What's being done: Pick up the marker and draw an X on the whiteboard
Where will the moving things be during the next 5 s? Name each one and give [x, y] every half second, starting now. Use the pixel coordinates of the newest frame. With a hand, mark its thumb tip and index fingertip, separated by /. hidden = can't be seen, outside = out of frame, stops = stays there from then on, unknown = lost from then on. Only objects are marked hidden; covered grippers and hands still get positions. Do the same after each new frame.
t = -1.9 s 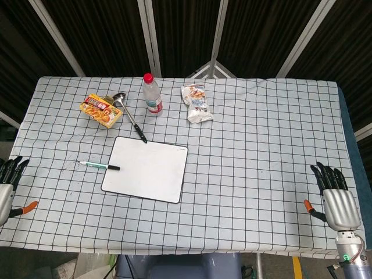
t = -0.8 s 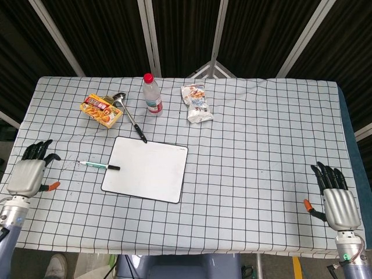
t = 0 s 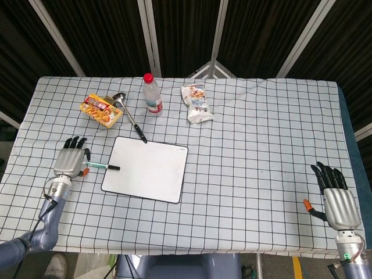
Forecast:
green and white marker with black cap: [99, 165] [99, 165] [99, 165] [119, 160] [147, 164] [159, 171] [164, 175] [162, 174] [154, 167] [144, 152] [153, 156]
left robot hand: [88, 169]/[89, 160] [98, 169]/[99, 161] [102, 168]/[102, 163] [120, 163]/[119, 158] [146, 167]/[146, 161] [159, 174]/[158, 168] [163, 178]/[163, 172] [161, 177]/[161, 171] [153, 170]/[153, 165] [144, 155]/[143, 149] [153, 159]/[151, 153]

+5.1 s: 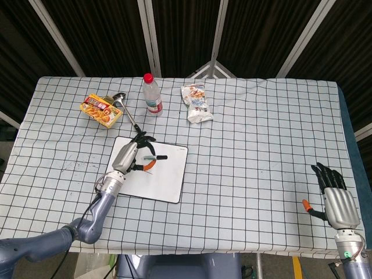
green and white marker with black cap: [155, 158] [164, 162] [162, 166] [148, 177] [134, 170] [148, 165] [158, 165] [164, 166] [165, 167] [161, 162] [147, 155]
left robot hand: [155, 160]/[154, 155] [164, 165]/[163, 160] [162, 169]/[162, 163] [148, 179]/[147, 174] [134, 173]/[133, 167] [148, 168]/[146, 163] [158, 168]/[157, 162] [164, 169]/[164, 164] [166, 169]/[164, 164] [162, 165]/[161, 159] [147, 157]/[146, 152]

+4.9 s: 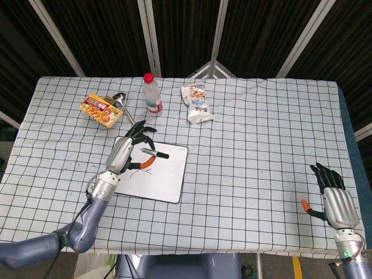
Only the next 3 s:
green and white marker with black cap: [155, 153] [114, 161] [98, 167] [87, 169] [84, 172] stops
left robot hand: [155, 156]/[154, 150] [114, 164]/[113, 158] [98, 171]/[98, 165] [89, 173]/[89, 167] [80, 177]/[82, 164] [74, 181]/[75, 148] [37, 205]/[28, 162]

